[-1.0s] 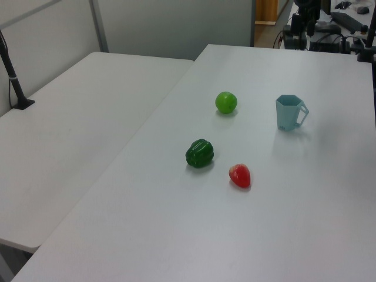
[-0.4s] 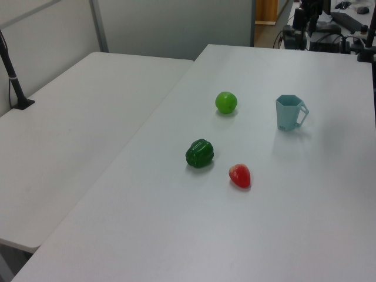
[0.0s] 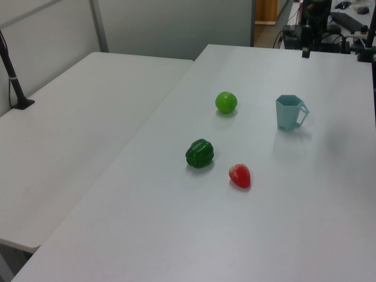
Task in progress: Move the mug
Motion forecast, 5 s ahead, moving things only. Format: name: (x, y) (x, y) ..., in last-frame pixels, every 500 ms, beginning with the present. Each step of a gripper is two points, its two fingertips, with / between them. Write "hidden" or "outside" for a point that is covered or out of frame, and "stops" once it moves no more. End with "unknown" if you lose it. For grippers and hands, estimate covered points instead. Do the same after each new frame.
light blue hexagonal mug: (290, 112) (290, 112) (290, 112) (290, 112) (290, 112) (289, 112) (287, 111) (284, 105) (278, 97) (275, 121) (278, 147)
gripper: (317, 48)/(306, 58) (319, 77)/(310, 89) (317, 93)/(309, 104) (313, 106)/(305, 116) (311, 111)/(304, 120) (307, 115)/(304, 119) (307, 115)/(304, 119) (305, 106)/(302, 109) (298, 101)/(296, 104) (297, 122)/(296, 125) (302, 145)/(301, 149)

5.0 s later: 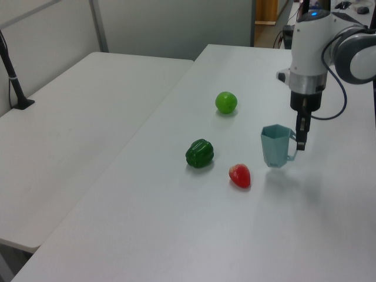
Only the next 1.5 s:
light blue hexagonal mug: (278, 146) (279, 160) stops
gripper: (301, 144)/(301, 148) (302, 158)/(301, 163) (302, 150)/(301, 165) (300, 94)/(293, 107)

